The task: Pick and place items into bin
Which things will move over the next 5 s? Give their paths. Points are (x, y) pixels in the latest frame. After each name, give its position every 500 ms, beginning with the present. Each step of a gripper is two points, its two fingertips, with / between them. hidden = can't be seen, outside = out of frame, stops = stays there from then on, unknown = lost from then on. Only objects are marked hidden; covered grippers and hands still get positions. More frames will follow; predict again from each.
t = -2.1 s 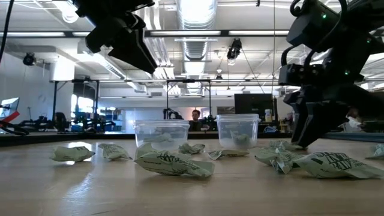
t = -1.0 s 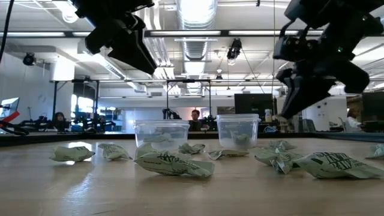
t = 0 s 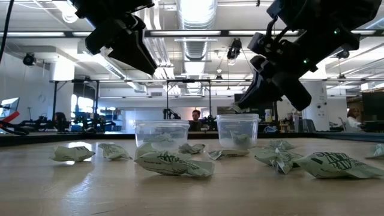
pale green printed packet: (239, 108) (239, 121) (238, 134) stops
pale green printed packet: (115, 152) (115, 152) (115, 152) (115, 152) (115, 152) (115, 152) (115, 153) (121, 142) (137, 116) (155, 91) (165, 90)
robot's left gripper: (153, 68)/(152, 71) (152, 71)/(150, 75) (152, 71)/(150, 75) (142, 78)/(136, 77) (132, 114)/(120, 115) (129, 129)/(117, 132) (124, 152)/(111, 156) (119, 151)/(115, 153) (132, 129)/(132, 130) (155, 82)/(155, 82) (163, 86)/(163, 86)
robot's right gripper: (240, 107)/(240, 106) (240, 105)/(240, 105) (241, 105)/(239, 101) (258, 80)/(255, 78) (273, 69)/(269, 67) (275, 72)/(271, 71) stops

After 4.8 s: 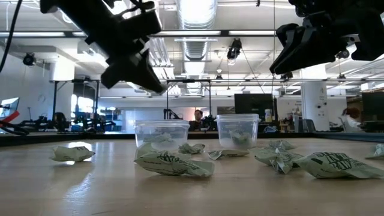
pale green printed packet: (161, 88) (169, 94) (164, 134) stops
pale green printed packet: (281, 146) (281, 146) (281, 146) (281, 146) (281, 146) (279, 146) (278, 145) (286, 137) (264, 93) (243, 94) (237, 107)
robot's left gripper: (159, 87)/(159, 88) (166, 93)/(166, 93) (169, 97)/(168, 104) (170, 78)/(169, 85) (168, 71)/(167, 77) stops
robot's right gripper: (275, 73)/(272, 72) (275, 73)/(272, 72) (298, 92)/(294, 93) (294, 119)/(286, 118) (291, 143)/(281, 138) (289, 146)/(281, 142) (289, 150)/(286, 149) (297, 143)/(297, 143) (277, 96)/(277, 96) (243, 92)/(243, 92) (242, 103)/(242, 103)

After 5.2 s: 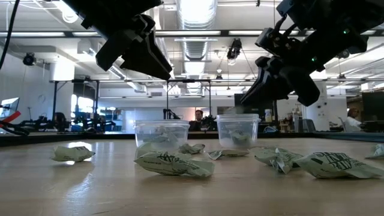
pale green printed packet: (236, 112) (235, 125) (235, 130) stops
pale green printed packet: (191, 149) (191, 149) (191, 149) (191, 149) (191, 149) (191, 149) (192, 148) (196, 139) (192, 108) (170, 95) (162, 109)
robot's left gripper: (168, 70)/(167, 76) (165, 73)/(159, 78) (181, 75)/(172, 79) (198, 113)/(191, 123) (190, 127)/(182, 135) (189, 139)/(182, 148) (188, 145)/(183, 151) (186, 143)/(186, 144) (189, 99)/(189, 99) (163, 94)/(163, 94) (161, 98)/(160, 102)
robot's right gripper: (243, 104)/(242, 103) (243, 89)/(240, 85) (256, 73)/(252, 70) (260, 79)/(257, 77) (262, 81)/(258, 79) (262, 81)/(258, 79) (262, 81)/(259, 79) (262, 81)/(259, 79) (262, 81)/(259, 80) stops

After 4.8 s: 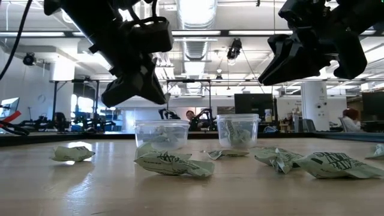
pale green printed packet: (164, 99) (160, 125) (158, 133) stops
pale green printed packet: (228, 154) (228, 154) (228, 154) (228, 154) (228, 154) (229, 153) (228, 133) (226, 109) (236, 115) (241, 124) (241, 129)
robot's left gripper: (161, 99)/(161, 100) (162, 93)/(161, 101) (146, 69)/(142, 76) (113, 39)/(108, 40) (113, 37)/(108, 37) (114, 36)/(108, 36) (114, 36)/(109, 36) (114, 37)/(109, 37) (115, 36)/(110, 36) (115, 36)/(110, 36) (114, 39)/(109, 39)
robot's right gripper: (263, 84)/(260, 82) (274, 78)/(269, 78) (254, 94)/(247, 93) (232, 127)/(221, 123) (233, 152)/(223, 147) (232, 153)/(231, 152) (216, 123)/(216, 123) (227, 106)/(227, 106) (237, 113)/(237, 113) (242, 118)/(242, 114) (246, 93)/(244, 88)

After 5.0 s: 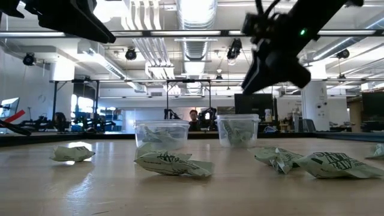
pale green printed packet: (73, 154) (73, 154) (73, 154) (70, 155) (72, 155) (89, 143) (140, 100) (162, 101) (169, 108) (167, 132) (167, 133)
robot's left gripper: (114, 39)/(109, 39) (87, 100)/(67, 103) (99, 122)/(76, 125) (94, 139)/(73, 143) (87, 151)/(68, 155) (86, 150)/(86, 150) (143, 91)/(143, 91) (164, 99)/(164, 99) (167, 107)/(167, 107) (168, 106)/(167, 108) (168, 104)/(165, 107)
robot's right gripper: (246, 93)/(244, 88) (267, 65)/(263, 62) (274, 66)/(270, 63) (274, 66)/(270, 63) (273, 65)/(270, 63) (273, 65)/(270, 63) (273, 65)/(270, 63) (272, 65)/(269, 63) (277, 74)/(274, 72) (279, 75)/(276, 73) (344, 94)/(330, 96)

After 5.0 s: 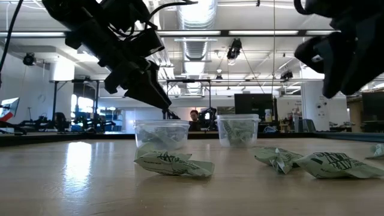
pale green printed packet: (380, 152) (380, 152) (373, 151) (371, 151) (370, 151) (368, 151) (329, 124) (266, 91) (240, 90) (238, 108) (236, 126)
robot's left gripper: (168, 104)/(165, 107) (163, 85)/(161, 86) stops
robot's right gripper: (344, 94)/(330, 96) outside outside/(378, 141) (379, 139)/(363, 136) (378, 152)/(358, 147) (372, 153)/(361, 150) (326, 121)/(326, 121) (251, 65)/(251, 65) (237, 98)/(237, 98) (238, 106)/(238, 106) (234, 113)/(234, 112)

